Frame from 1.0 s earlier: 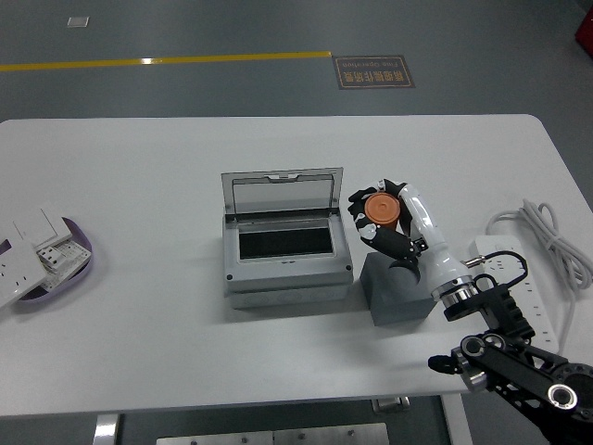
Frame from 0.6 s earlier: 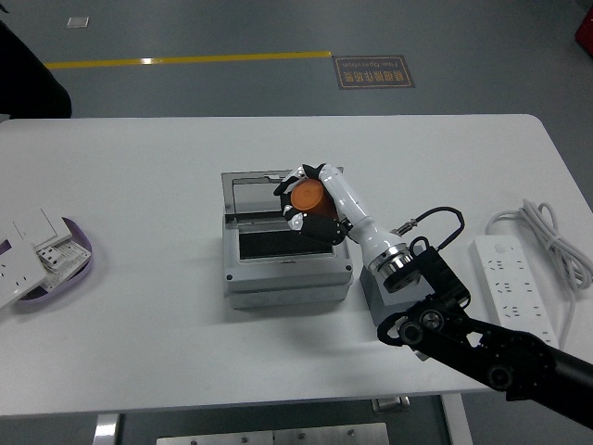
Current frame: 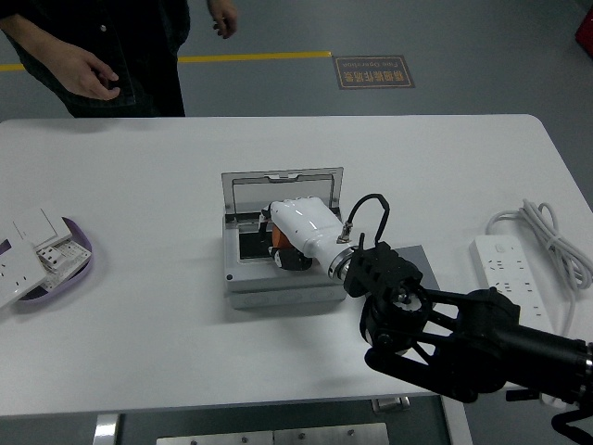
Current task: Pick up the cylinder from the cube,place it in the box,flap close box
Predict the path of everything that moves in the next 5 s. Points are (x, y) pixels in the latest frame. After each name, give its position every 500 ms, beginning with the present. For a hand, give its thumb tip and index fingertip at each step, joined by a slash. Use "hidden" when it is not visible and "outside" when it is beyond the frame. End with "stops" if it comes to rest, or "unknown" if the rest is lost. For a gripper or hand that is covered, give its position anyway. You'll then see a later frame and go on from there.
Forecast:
transparent hinged box lid: (283, 192) (283, 192) (283, 192) (282, 194) (282, 202) (286, 238) stops
black and white robot hand: (271, 249)/(261, 229) (278, 247)/(267, 227) (268, 241)/(264, 221) (273, 170)/(271, 155) (279, 198)/(277, 184) (284, 248)/(276, 222) (333, 184)/(330, 169) (457, 162)/(448, 130) (520, 122)/(525, 87) (522, 108)/(529, 79) (529, 112)/(536, 85)
human hand on the left: (117, 78)/(119, 91) (209, 135)/(205, 159) (250, 171)/(223, 210) (249, 174)/(224, 215) (248, 178)/(222, 217) (251, 195)/(214, 235) (116, 54)/(108, 83) outside outside outside outside
human hand on the right: (221, 32)/(226, 37) (334, 115)/(337, 129) (318, 168)/(342, 205) (317, 170)/(342, 210) (320, 173)/(347, 209) (323, 187)/(358, 208) (272, 129)/(280, 136) outside outside outside outside

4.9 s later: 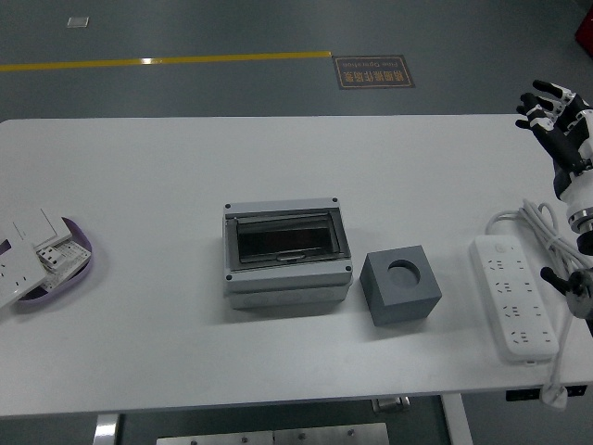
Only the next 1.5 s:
black and white robot hand: (527, 111)/(534, 83) (534, 115)/(541, 91) stops

